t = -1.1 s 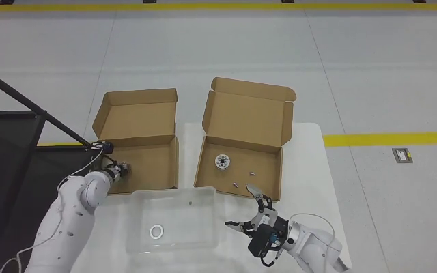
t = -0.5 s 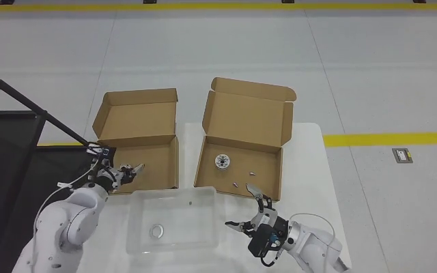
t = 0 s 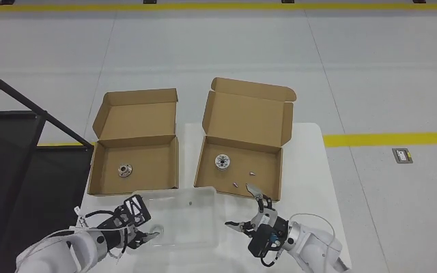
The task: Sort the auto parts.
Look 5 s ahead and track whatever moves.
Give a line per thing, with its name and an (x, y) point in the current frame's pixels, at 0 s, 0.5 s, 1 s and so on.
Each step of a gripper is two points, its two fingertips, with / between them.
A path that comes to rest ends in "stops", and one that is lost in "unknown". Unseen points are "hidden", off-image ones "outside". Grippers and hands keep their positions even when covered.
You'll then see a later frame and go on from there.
white ring: (156, 231) (156, 231) (156, 231) hidden hidden hidden hidden (146, 197) (142, 178) (140, 166) (141, 166)
robot's left gripper: (138, 195)/(160, 238) (140, 202)/(158, 247) (150, 212)/(157, 236) (153, 214)/(155, 237) (156, 215)/(158, 235) (157, 220)/(158, 230) (164, 215)/(164, 215) (147, 189)/(148, 190) (137, 170)/(137, 171) (137, 160)/(137, 160) (136, 162)/(142, 165)

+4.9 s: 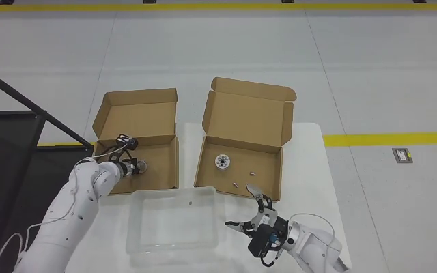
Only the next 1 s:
robot's left gripper: (138, 163)/(139, 163) (135, 155)/(149, 161) (140, 157)/(156, 172)

